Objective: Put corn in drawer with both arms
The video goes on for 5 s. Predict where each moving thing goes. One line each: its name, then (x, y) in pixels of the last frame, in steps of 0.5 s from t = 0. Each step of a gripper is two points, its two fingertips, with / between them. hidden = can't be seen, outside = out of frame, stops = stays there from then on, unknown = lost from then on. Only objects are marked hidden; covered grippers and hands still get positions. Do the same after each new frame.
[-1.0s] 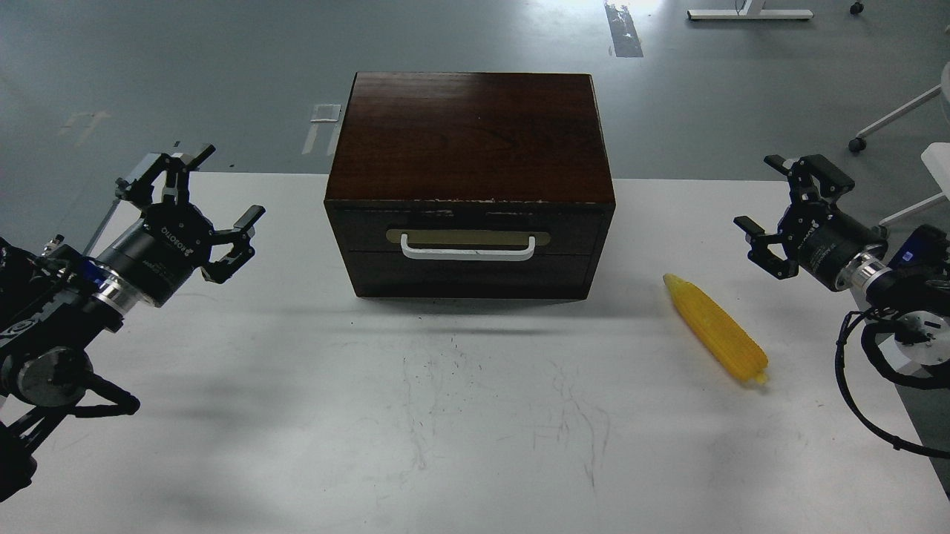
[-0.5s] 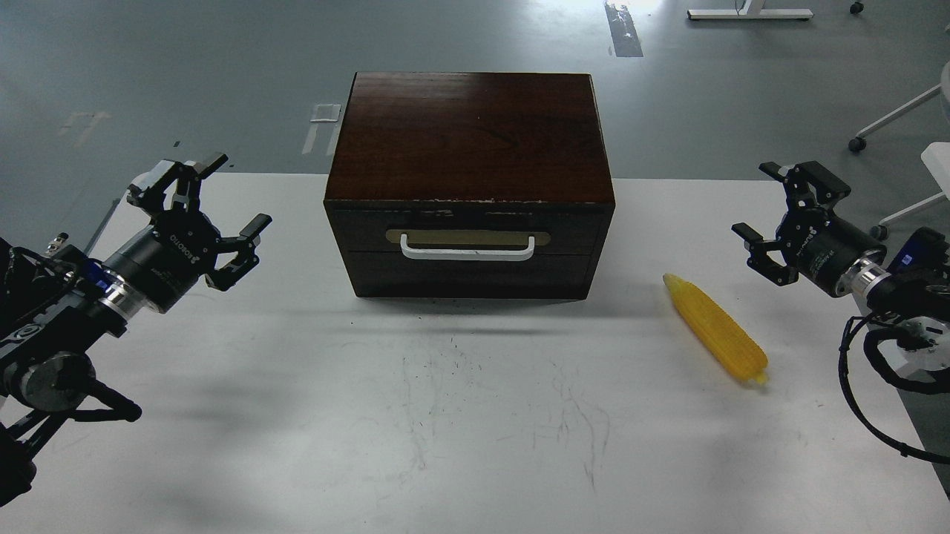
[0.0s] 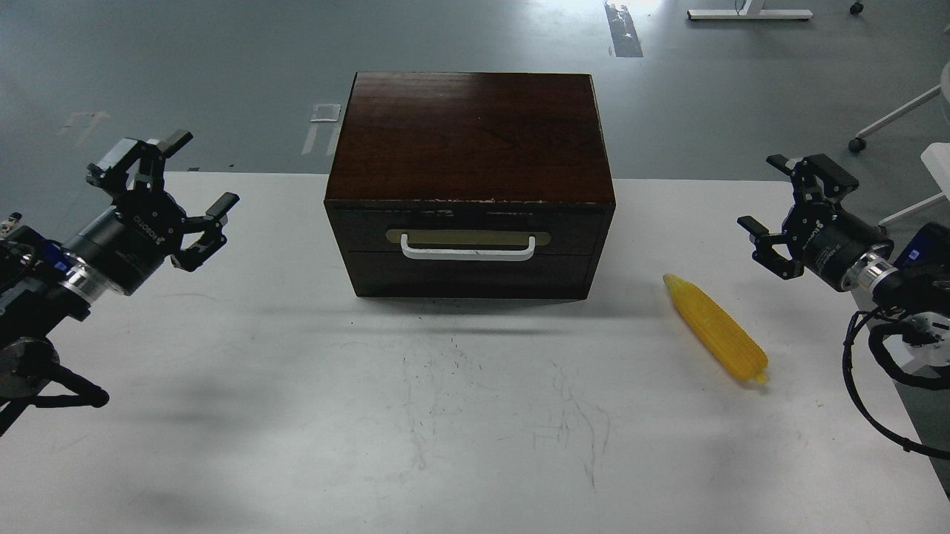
wooden drawer with white handle: (469, 224) (469, 224) (469, 224) (469, 224) (469, 224) (469, 224) (469, 233) (469, 264) (469, 271) stops
robot's left gripper: (169, 119)/(218, 177) (334, 43)/(323, 70) (534, 264)/(507, 205) (512, 296)/(495, 233) (494, 299)/(478, 238) (482, 310)/(467, 250) (503, 341)/(493, 277) (493, 386)/(490, 316) (490, 389)/(489, 317) (534, 349)/(520, 274) (362, 45)/(373, 114)
robot's right gripper: (774, 159)/(744, 216) (782, 148)/(750, 205) (794, 147)/(761, 204) (801, 145)/(768, 203) (813, 143)/(779, 201) (814, 143)/(780, 201) (817, 143)/(783, 200) (823, 143)/(788, 201) stops

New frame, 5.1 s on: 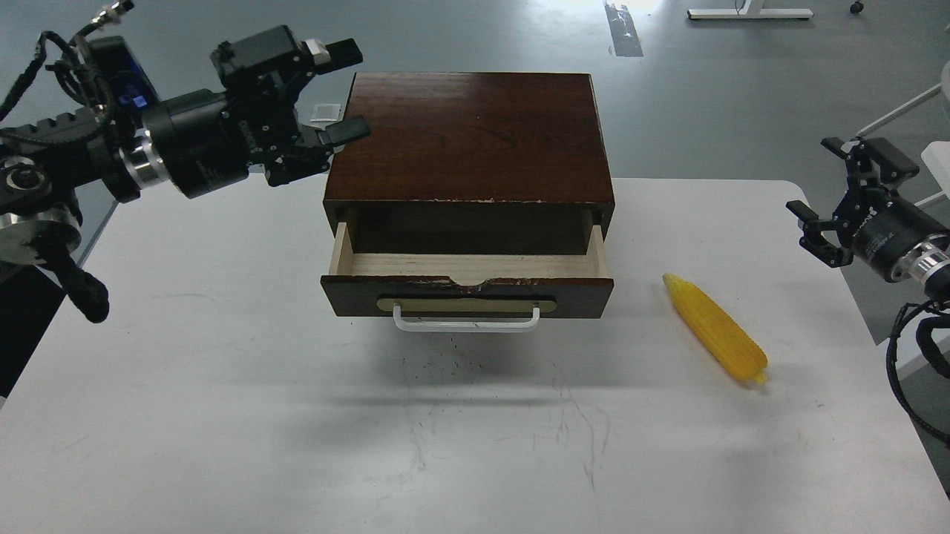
yellow corn cob: (717, 329) (717, 329) (717, 329) (717, 329) (717, 329) (664, 270) (570, 170) (470, 134) (462, 212) (467, 226) (481, 243)
robot's left gripper: (325, 31)/(347, 108) (166, 117)/(219, 174) (187, 130)/(239, 185) (191, 132)/(241, 187) (189, 131)/(239, 186) (187, 130)/(237, 185) (181, 124)/(233, 179) (171, 121)/(223, 177) stops
robot's right gripper: (829, 143)/(793, 201) (823, 159)/(807, 216) (737, 218)/(775, 236) (729, 331)/(774, 319) (715, 339)/(745, 330) (716, 329)/(725, 326) (689, 99)/(701, 93) (485, 162)/(493, 148) (483, 229)/(487, 211) (489, 255)/(496, 211) (486, 260)/(498, 197)

